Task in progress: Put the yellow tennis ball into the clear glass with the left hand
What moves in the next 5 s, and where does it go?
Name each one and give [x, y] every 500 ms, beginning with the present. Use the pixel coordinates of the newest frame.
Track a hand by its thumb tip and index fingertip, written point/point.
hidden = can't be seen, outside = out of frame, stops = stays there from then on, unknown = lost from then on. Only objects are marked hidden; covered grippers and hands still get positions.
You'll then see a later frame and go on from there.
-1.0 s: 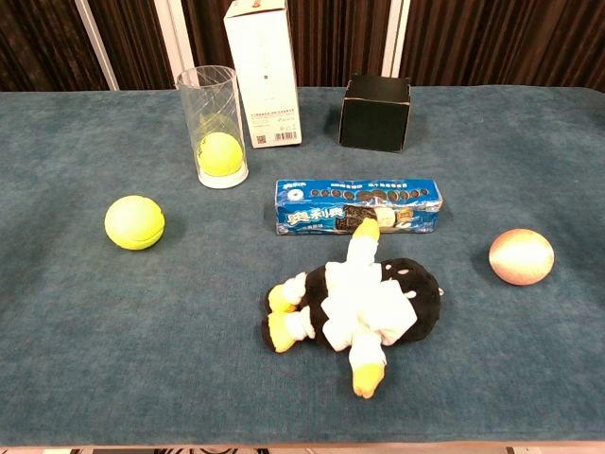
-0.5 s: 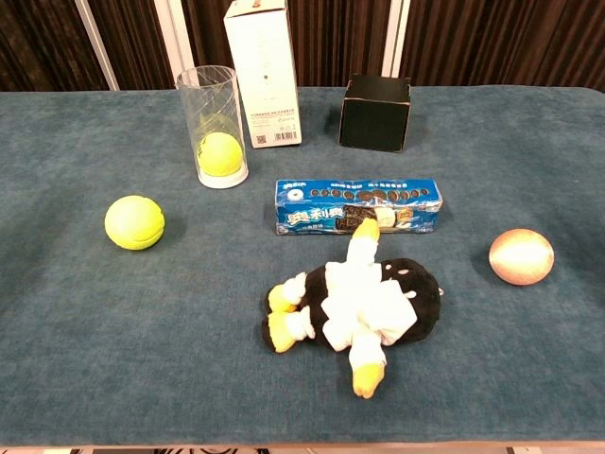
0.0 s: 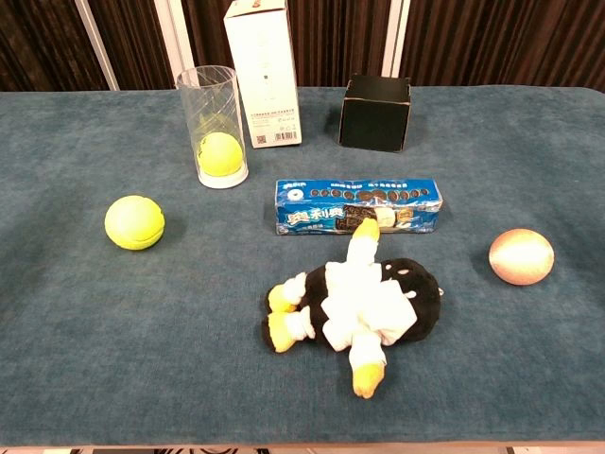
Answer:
yellow tennis ball: [134, 222] [134, 222] [134, 222] [134, 222] [134, 222] [130, 225] [121, 219] [107, 199] [119, 81] [175, 19] [181, 17]
left robot hand: outside outside [21, 203]/[97, 111] [79, 240]/[150, 159] [97, 259]/[164, 188] [106, 268]/[161, 212] [108, 256]/[153, 210] [107, 235]/[141, 192] [132, 126]/[157, 71] [186, 61]/[203, 8] [194, 55]/[205, 3]

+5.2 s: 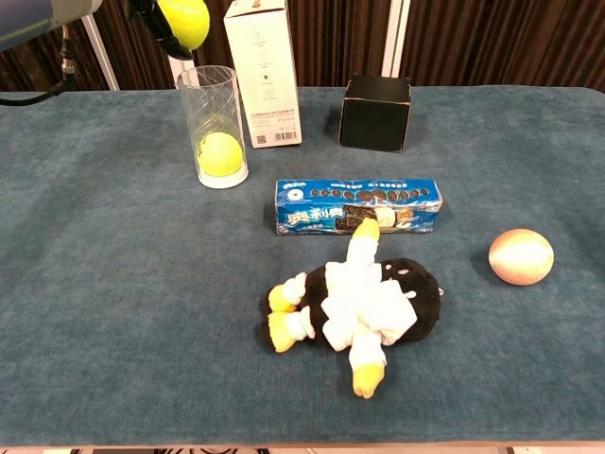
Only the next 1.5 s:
yellow tennis ball: [178, 21] [208, 83] [218, 113] [214, 113]
left robot hand: [192, 58]/[201, 5] [193, 71]/[205, 15] [171, 48]/[185, 8] outside

